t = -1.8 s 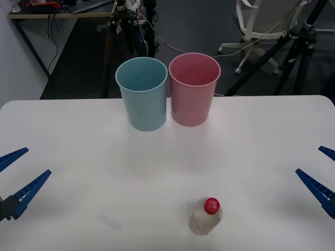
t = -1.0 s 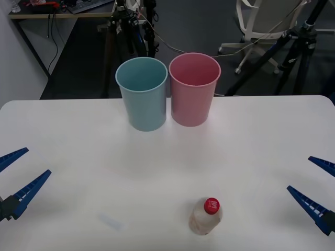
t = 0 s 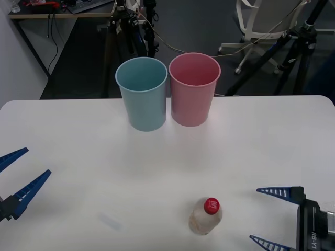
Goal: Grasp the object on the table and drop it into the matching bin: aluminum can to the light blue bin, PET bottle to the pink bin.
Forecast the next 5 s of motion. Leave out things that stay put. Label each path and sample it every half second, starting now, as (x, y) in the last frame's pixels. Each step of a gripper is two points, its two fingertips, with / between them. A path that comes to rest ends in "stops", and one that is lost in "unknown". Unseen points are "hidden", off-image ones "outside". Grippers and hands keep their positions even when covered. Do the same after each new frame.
plastic bottle with red cap: (206, 216) (206, 216) (206, 216) (206, 216) (206, 216) (206, 216) (207, 216) (219, 212) (240, 202) (263, 182) (287, 162)
robot's right gripper: (253, 236)/(259, 193) (237, 242)/(241, 200) (220, 243)/(225, 200) (204, 239)/(210, 198) (194, 239)/(200, 198) (190, 236)/(196, 196) (195, 220)/(197, 210) (207, 219)/(209, 209) (232, 200)/(235, 191) (268, 177)/(273, 172) (283, 161)/(289, 156)

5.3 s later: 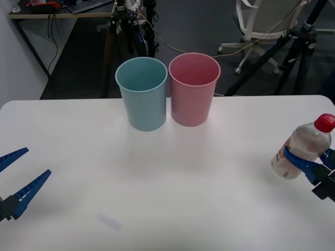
plastic bottle with red cap: (302, 149) (305, 111) (305, 74) (285, 41) (254, 23) (228, 18) (212, 21) (203, 25) (198, 45) (191, 96) (188, 95)
robot's right gripper: (291, 144)/(297, 139) (299, 108)/(306, 103) (296, 66)/(303, 62) (273, 34)/(280, 31) (242, 13)/(248, 11) (218, 13)/(225, 12) (204, 12)/(211, 10) (195, 22)/(202, 20) (183, 25)/(209, 19) (179, 24)/(210, 17) (185, 21)/(216, 13)

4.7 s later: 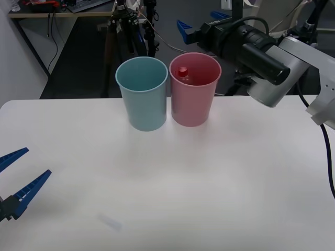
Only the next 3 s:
robot's right gripper: (180, 23)/(210, 15) (192, 23)/(223, 15) (205, 38)/(237, 26) (224, 59)/(255, 47) (241, 90)/(267, 77) (251, 131)/(275, 112) (246, 165)/(269, 142)

